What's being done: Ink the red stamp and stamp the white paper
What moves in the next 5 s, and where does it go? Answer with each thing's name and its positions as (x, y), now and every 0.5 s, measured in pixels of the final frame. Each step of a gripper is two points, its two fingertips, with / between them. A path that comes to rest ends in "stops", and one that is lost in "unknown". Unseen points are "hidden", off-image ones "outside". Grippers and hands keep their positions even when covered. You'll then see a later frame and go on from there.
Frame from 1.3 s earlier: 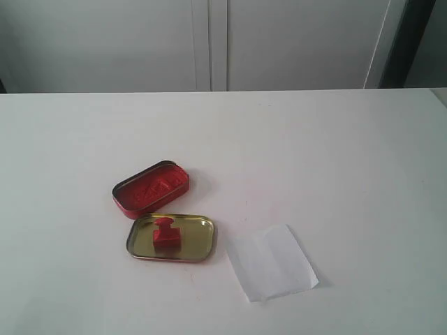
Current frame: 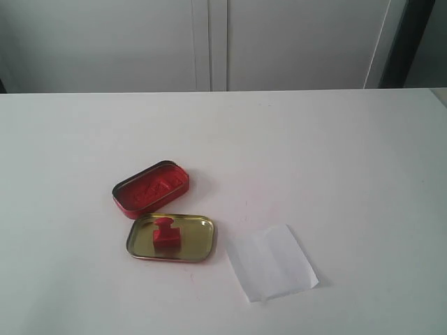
black robot gripper: outside outside outside outside outside outside (81, 188)/(75, 184) (145, 198)/(124, 199) (143, 207)/(142, 202) (144, 216)/(154, 205) (148, 226)/(160, 212)

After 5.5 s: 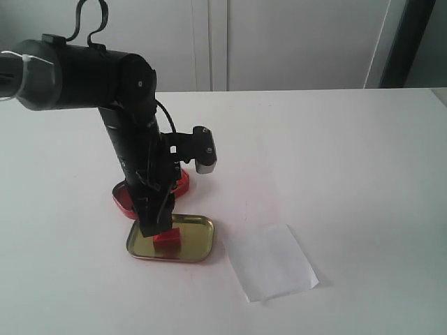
red stamp: (166, 234) (166, 234) (166, 234) (166, 234) (162, 228) (159, 221) (140, 180) (139, 178) (140, 176) (141, 177) (140, 184)
black robot gripper: (154, 235)/(163, 221) (157, 244)/(166, 228) (159, 242)/(168, 226) (160, 248)/(166, 237) (154, 243)/(162, 230) (148, 237)/(157, 223) (139, 183)/(140, 175) (144, 180)/(139, 173) (148, 178)/(139, 171) (148, 179)/(139, 173) (148, 187)/(139, 180)

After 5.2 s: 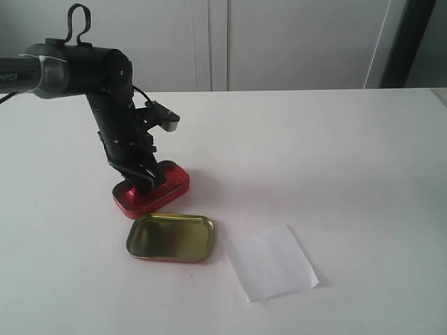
red stamp: (140, 187) (140, 187) (140, 185) (139, 176) (138, 173) (147, 176) (193, 197) (243, 216) (273, 241) (268, 253) (267, 256)
black robot gripper: (148, 192)/(139, 184) (148, 192)/(139, 184) (148, 189)/(139, 182) (146, 179)/(137, 172) (145, 176)/(136, 169) (155, 179)/(145, 172) (202, 200)/(191, 193) (269, 223)/(247, 215) (302, 252)/(277, 243) (298, 263)/(273, 253) (298, 276)/(273, 259)

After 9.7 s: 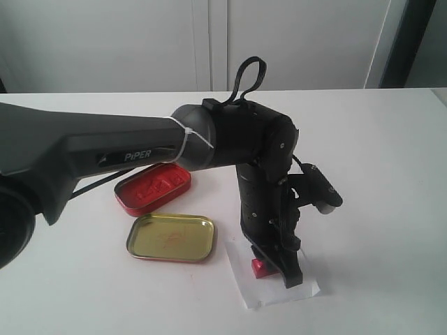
red stamp: (266, 262) (265, 252) (265, 249) (262, 234) (273, 207) (286, 183) (283, 183) (277, 200) (271, 206) stops
black robot gripper: (294, 285)/(272, 265) (291, 278)/(270, 257) (291, 276)/(270, 255) (287, 256)/(267, 238) (289, 216)/(276, 204) (292, 181)/(287, 174) (288, 179)/(285, 173) (283, 197)/(279, 191) (276, 204)/(273, 197) stops

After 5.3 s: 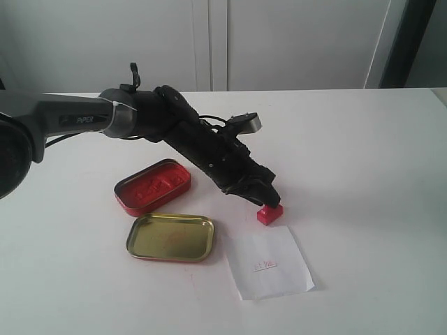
red stamp: (270, 210) (268, 209) (269, 209) (271, 211) (271, 211) (271, 211) (268, 209) (263, 205) (257, 203) stops
black robot gripper: (276, 204)/(272, 196) (270, 200)/(267, 192) (266, 193)/(263, 185) (268, 191)/(264, 183) (273, 198)/(269, 189) (277, 198)/(270, 189) (269, 201)/(268, 192) (260, 198)/(259, 189) (247, 192)/(247, 184) (247, 187)/(242, 178) (236, 165)/(215, 164)

